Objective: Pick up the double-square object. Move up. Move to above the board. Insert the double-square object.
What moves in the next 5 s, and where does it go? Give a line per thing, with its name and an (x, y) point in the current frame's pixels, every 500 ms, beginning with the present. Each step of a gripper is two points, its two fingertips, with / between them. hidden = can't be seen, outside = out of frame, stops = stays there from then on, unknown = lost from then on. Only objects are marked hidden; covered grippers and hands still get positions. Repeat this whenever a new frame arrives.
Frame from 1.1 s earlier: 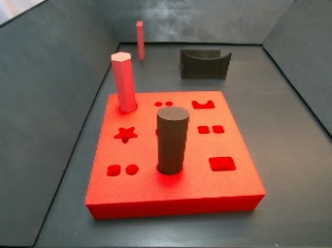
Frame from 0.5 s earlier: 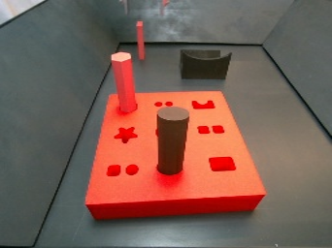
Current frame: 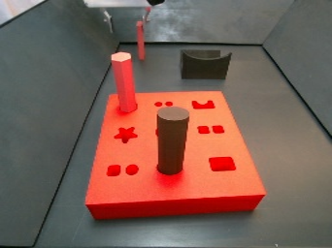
red double-square peg: (141, 40) (134, 40) (134, 40) (136, 38) (137, 30) (136, 14) (135, 2) hidden hidden hidden hidden
gripper: (144, 32)/(116, 33) (143, 40)/(127, 40) (142, 39)/(129, 40) (143, 39)/(131, 40) (143, 29)/(131, 29) (144, 12)/(130, 13) outside outside outside outside outside

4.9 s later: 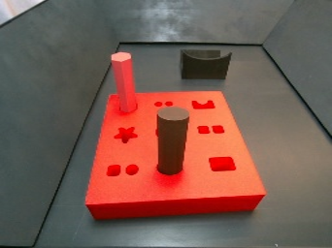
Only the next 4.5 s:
red double-square peg: hidden hidden hidden hidden (196, 34) (206, 52) (209, 70) (209, 83) (212, 92) (216, 101)
gripper: outside outside outside outside (217, 33)/(186, 29) (224, 55)/(197, 49) (223, 77)/(202, 68) (216, 91)/(202, 79) (206, 104)/(202, 91) (217, 110)/(213, 98)

